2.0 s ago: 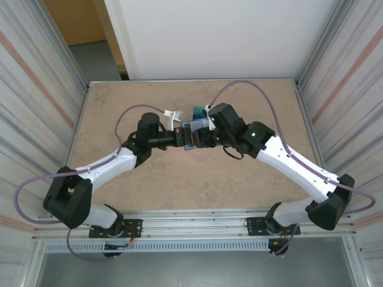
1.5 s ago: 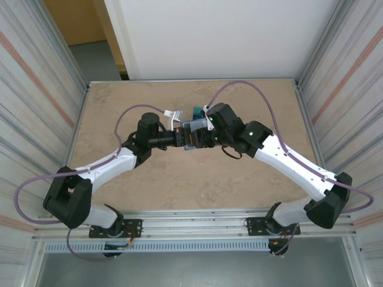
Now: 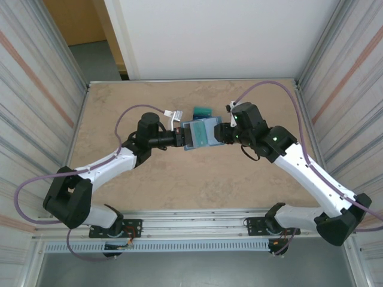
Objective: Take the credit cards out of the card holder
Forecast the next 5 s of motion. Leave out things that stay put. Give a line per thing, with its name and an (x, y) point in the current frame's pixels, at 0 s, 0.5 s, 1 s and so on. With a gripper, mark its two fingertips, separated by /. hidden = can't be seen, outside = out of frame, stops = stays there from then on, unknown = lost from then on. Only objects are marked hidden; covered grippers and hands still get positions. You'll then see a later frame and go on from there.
blue card holder: (202, 133) (202, 133) (202, 133) (203, 133) (203, 134) (203, 134) (204, 135) (204, 135) (204, 136) (203, 136) (200, 142)
teal credit card: (200, 133) (200, 133) (200, 133) (200, 134) (201, 135) (201, 135) (201, 135) (201, 136) (201, 137) (201, 137) (199, 143)
robot's left gripper: (198, 133)/(199, 133) (198, 133)/(199, 133) (198, 133)/(199, 132) (198, 133)/(199, 133) (199, 133)/(199, 133) (199, 134)/(200, 134) (199, 134)/(200, 134) (199, 135)/(200, 135) (199, 135)/(200, 135) (197, 134)/(198, 134) (172, 138)/(178, 137)
robot's right gripper: (216, 129)/(226, 128) (223, 133)/(240, 132) (218, 136)/(234, 135) (223, 134)/(238, 133) (219, 137)/(234, 135) (222, 131)/(238, 129) (240, 124)/(254, 126) (229, 127)/(247, 129) (214, 136)/(226, 136) (215, 134)/(216, 134) (209, 143)/(210, 143)

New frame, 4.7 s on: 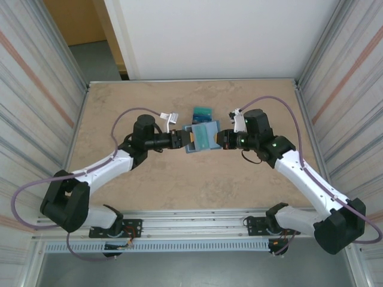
blue card holder: (202, 136) (199, 146) (195, 156) (196, 160) (198, 160) (203, 161) stops
teal credit card: (202, 137) (197, 147) (192, 156) (192, 161) (193, 161) (197, 161) stops
robot's left gripper: (193, 135)/(196, 135) (162, 140)/(172, 136) (161, 149)/(178, 147) (167, 159)/(186, 163) (170, 157)/(189, 161) (167, 158)/(187, 161) (169, 155)/(187, 156) (175, 157)/(190, 157) (183, 159)/(194, 159) stops
robot's right gripper: (214, 136)/(215, 136) (200, 149)/(201, 149) (200, 156)/(201, 156) (203, 158)/(204, 158) (210, 158)/(218, 160) (224, 158)/(230, 159) (226, 143)/(234, 145) (200, 158)/(206, 159) (199, 154)/(204, 156) (199, 156)/(204, 157) (202, 158)/(206, 159)

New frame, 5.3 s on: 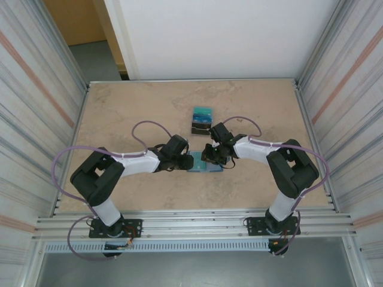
teal credit card: (198, 161) (197, 161) (197, 160) (196, 160) (196, 160) (196, 160) (197, 160) (200, 160) (204, 158) (208, 151) (208, 137)
robot's left gripper: (186, 160)/(193, 160) (186, 160)/(193, 160) (186, 161)/(191, 161) (186, 161)/(191, 161) (186, 161)/(191, 161) (186, 162)/(191, 162) (186, 162)/(191, 162) (186, 162)/(191, 162) (186, 162)/(191, 162) (179, 161)/(185, 161) (174, 156)/(185, 156)
robot's right gripper: (202, 158)/(205, 159) (201, 158)/(203, 159) (198, 157)/(200, 158) (196, 160)/(198, 161) (196, 160)/(198, 161) (198, 158)/(200, 159) (201, 157)/(202, 157) (204, 159)/(204, 159) (208, 156)/(208, 157) (211, 154)/(212, 154) (212, 144)/(213, 144)

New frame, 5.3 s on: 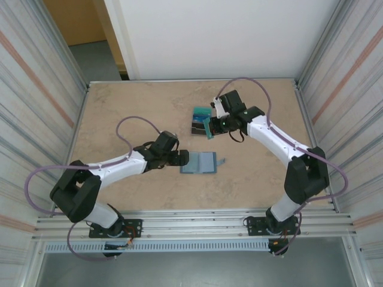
teal credit card: (208, 128) (206, 116) (205, 108) (204, 106) (202, 110) stops
robot's left gripper: (169, 154)/(186, 154) (165, 151)/(185, 150) (163, 149)/(183, 148) (162, 150)/(182, 149) (162, 150)/(181, 149) (161, 151)/(180, 150) (161, 151)/(180, 150) (161, 151)/(180, 150) (154, 149)/(174, 145) (143, 151)/(162, 145) (135, 158)/(152, 148)
robot's right gripper: (210, 126)/(210, 126) (209, 114)/(209, 114) (208, 106)/(208, 106) (206, 104)/(206, 104) (206, 107)/(206, 106) (204, 109)/(205, 109) (205, 109)/(206, 108) (212, 102)/(214, 101) (212, 114)/(217, 113) (189, 154)/(199, 151) (181, 164)/(190, 161)

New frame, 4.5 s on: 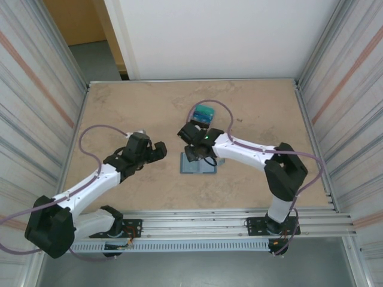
robot's left gripper: (143, 151)/(162, 144) (135, 158)/(152, 148) (135, 159)/(153, 149) (135, 159)/(153, 150) (137, 159)/(154, 150) (147, 153)/(167, 148) (162, 156)/(183, 156) (162, 160)/(183, 160) stops
robot's right gripper: (190, 154)/(199, 150) (181, 164)/(190, 161) (183, 166)/(192, 163) (184, 166)/(189, 164) (187, 162)/(193, 161) (198, 162)/(204, 160) (208, 162)/(214, 161) (205, 156)/(210, 156) (198, 159)/(202, 160) (194, 161)/(198, 162) (193, 162)/(196, 163)

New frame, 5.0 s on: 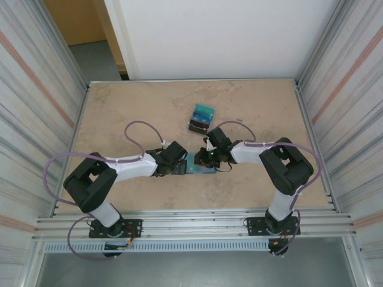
teal credit card: (191, 163) (191, 161) (191, 161) (192, 160) (195, 159) (198, 156) (198, 157) (198, 159) (197, 161) stops
robot's left gripper: (163, 163)/(183, 163) (162, 163)/(182, 164) (162, 163)/(182, 163) (162, 163)/(183, 163) (162, 163)/(183, 163) (164, 160)/(185, 161) (177, 140)/(189, 148) (188, 142)/(194, 152) (195, 154)/(195, 154) (194, 153)/(194, 153) (195, 156)/(195, 157)
robot's right gripper: (193, 162)/(196, 163) (193, 161)/(195, 162) (193, 160)/(194, 160) (196, 160)/(197, 160) (199, 158)/(199, 158) (203, 156)/(203, 156) (198, 154)/(199, 154) (197, 156)/(198, 155) (199, 157)/(199, 156) (201, 152)/(204, 148) (204, 156)/(207, 150)

